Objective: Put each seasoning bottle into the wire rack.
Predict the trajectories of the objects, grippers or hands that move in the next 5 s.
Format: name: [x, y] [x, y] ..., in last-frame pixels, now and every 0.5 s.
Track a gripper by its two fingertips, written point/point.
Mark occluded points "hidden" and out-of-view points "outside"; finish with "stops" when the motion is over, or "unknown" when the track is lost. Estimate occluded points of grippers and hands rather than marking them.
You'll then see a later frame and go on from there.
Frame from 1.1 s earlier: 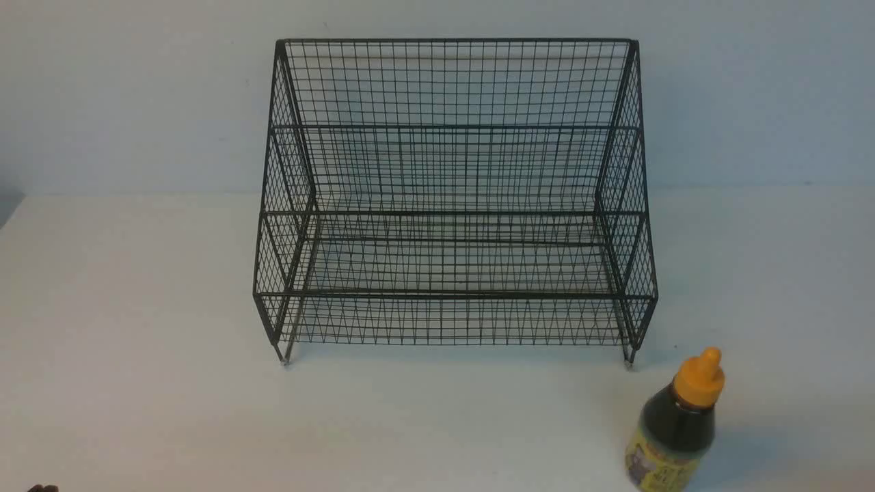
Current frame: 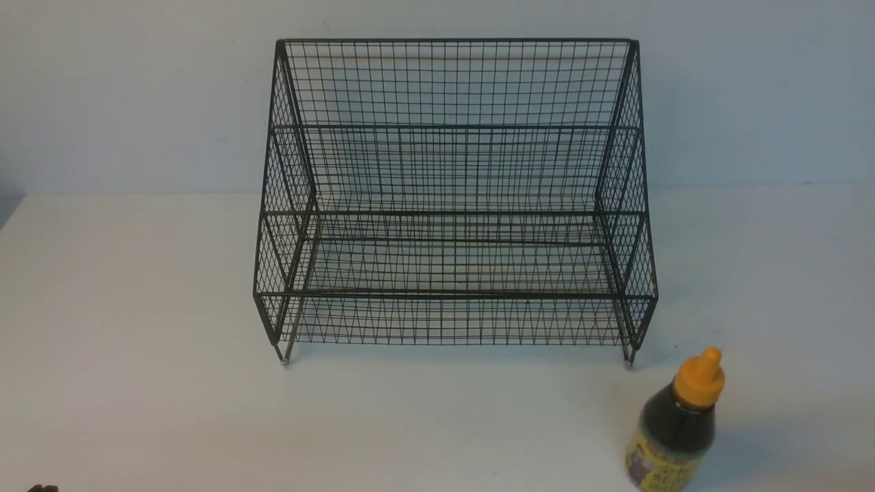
dark sauce bottle with orange cap: [675, 425] [675, 425] [675, 425] [675, 425] [675, 425] [679, 429] [684, 385] [665, 237] [610, 223] [608, 255] [606, 262]
robot's right gripper: outside outside outside [776, 374]/[811, 369] [699, 405]/[754, 381] [672, 394]/[728, 372] [724, 407]/[761, 393] [666, 169]/[703, 158] [610, 180]/[642, 168] [591, 218]/[622, 209] [593, 213]/[653, 195]

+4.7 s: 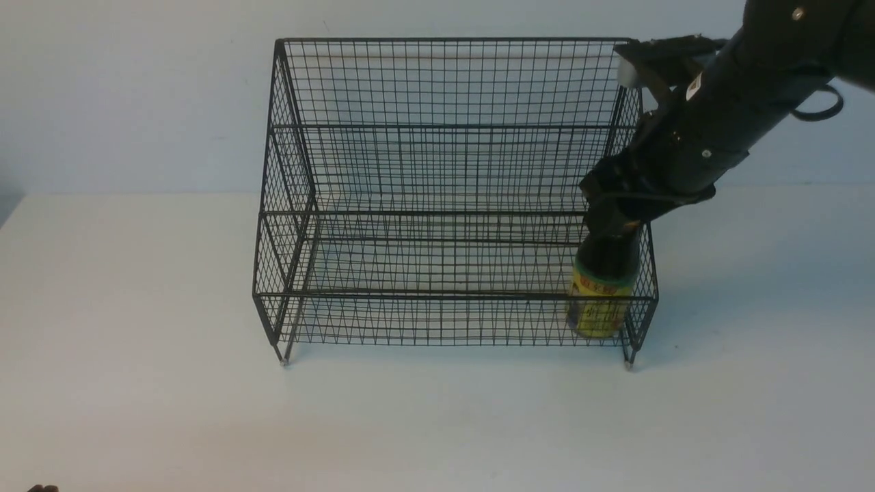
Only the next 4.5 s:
robot's right gripper: [594, 226]/[629, 215] [610, 125]/[677, 110] [847, 191]/[864, 186] [874, 356]/[874, 356] [848, 449]/[848, 449] outside outside stops

